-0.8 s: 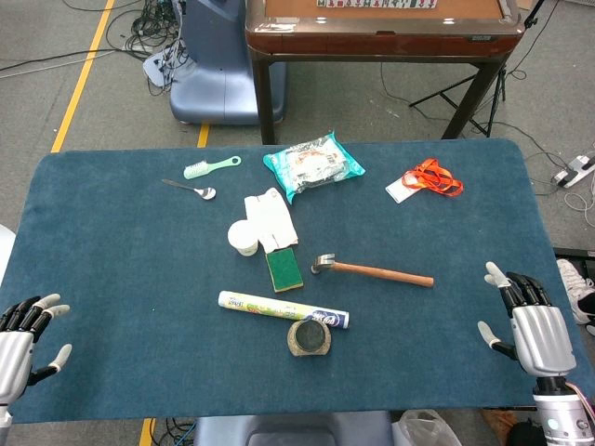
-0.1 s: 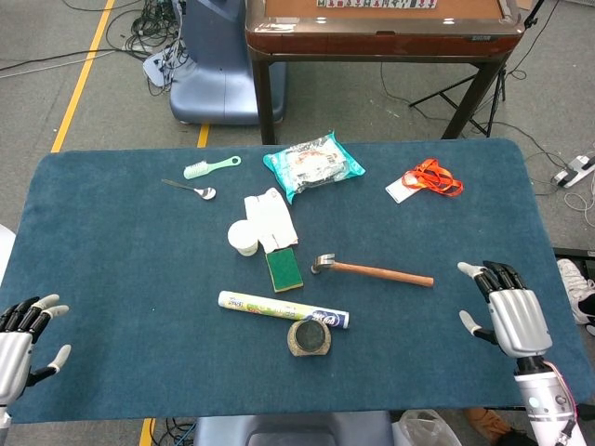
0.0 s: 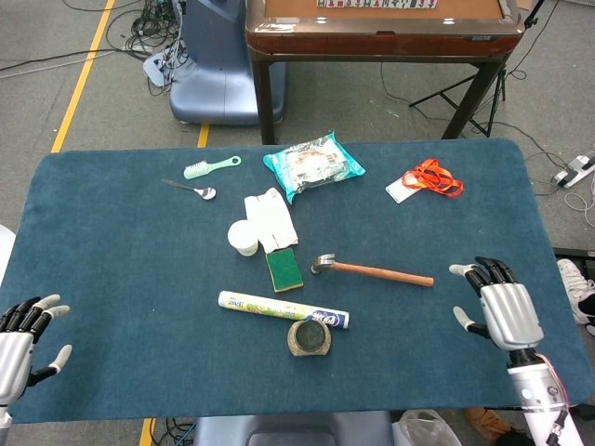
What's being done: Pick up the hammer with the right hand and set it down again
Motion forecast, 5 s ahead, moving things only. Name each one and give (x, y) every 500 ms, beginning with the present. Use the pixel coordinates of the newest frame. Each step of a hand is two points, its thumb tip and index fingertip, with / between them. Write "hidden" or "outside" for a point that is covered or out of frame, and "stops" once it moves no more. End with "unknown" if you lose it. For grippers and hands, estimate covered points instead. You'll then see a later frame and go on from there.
wooden-handled hammer: (371, 271) (371, 271) (371, 271) (371, 271) (371, 271) (371, 271) (371, 271) (374, 269) (383, 257) stops
right robot hand: (456, 308)/(451, 269) (411, 291)/(402, 257) (370, 278)/(363, 250) (358, 277)/(349, 253) (354, 275)/(347, 257) (353, 274)/(348, 262) (353, 273)/(349, 265) (355, 272)/(350, 264) (359, 266)/(352, 259) stops

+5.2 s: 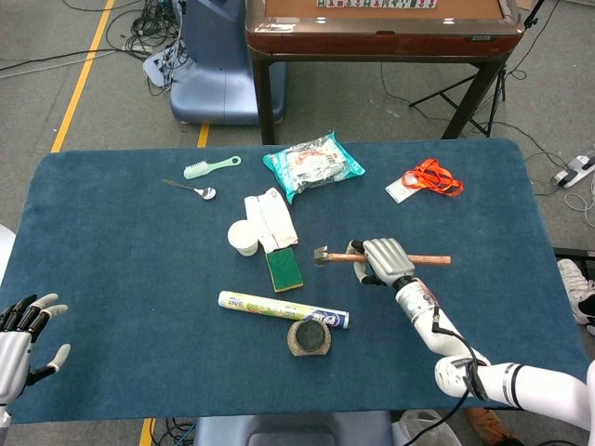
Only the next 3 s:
wooden-handled hammer: (381, 257) (365, 260) (350, 258) (343, 260) (372, 250) (388, 254) (383, 271)
right robot hand: (355, 263)/(350, 256) (341, 266)/(334, 258) (326, 263)/(319, 256) (321, 265)/(314, 257) (348, 253)/(341, 245) (365, 256)/(358, 248) (382, 265)/(377, 231)

